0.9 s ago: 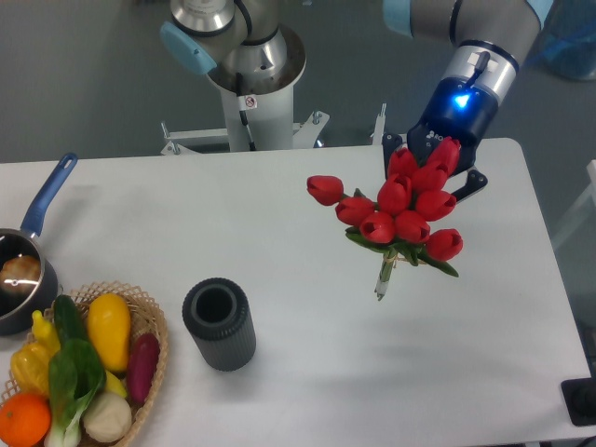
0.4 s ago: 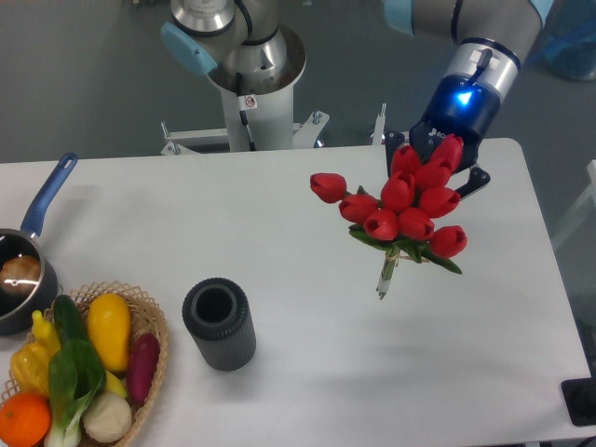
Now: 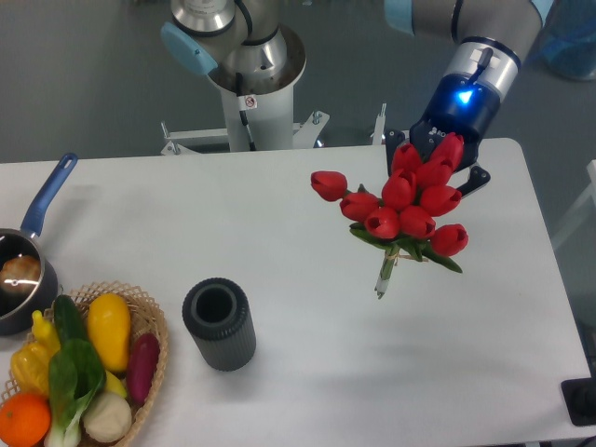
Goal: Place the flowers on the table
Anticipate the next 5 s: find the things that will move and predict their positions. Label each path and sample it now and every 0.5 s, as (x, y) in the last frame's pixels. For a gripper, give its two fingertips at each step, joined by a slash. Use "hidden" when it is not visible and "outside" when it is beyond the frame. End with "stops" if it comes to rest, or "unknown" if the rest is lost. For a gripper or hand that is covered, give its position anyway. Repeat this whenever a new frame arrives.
red tulip bouquet: (402, 210) (405, 209) (413, 205) (423, 196) (409, 208) (396, 221) (374, 236) (362, 242) (349, 249) (340, 256) (336, 262)
gripper: (410, 229)/(391, 220) (413, 228)/(394, 219) (424, 225)/(405, 218) (442, 203)/(423, 198) (455, 187)/(434, 184) (428, 203)/(410, 198) (379, 238)/(364, 230) (367, 239)/(353, 231) (363, 243)/(350, 234) (360, 250)/(348, 239) (357, 257)/(343, 245)

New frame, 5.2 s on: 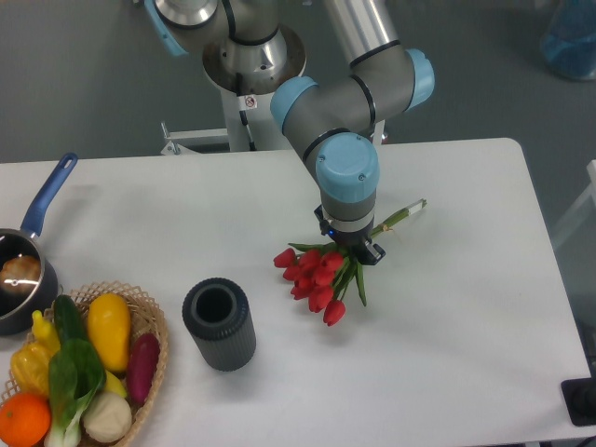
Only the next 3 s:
gripper: (356, 258)/(343, 246) (354, 260)/(341, 248) (352, 261)/(340, 249) (350, 264)/(336, 250) (360, 271)/(331, 242) (367, 259)/(325, 234) (383, 256)/(336, 236)

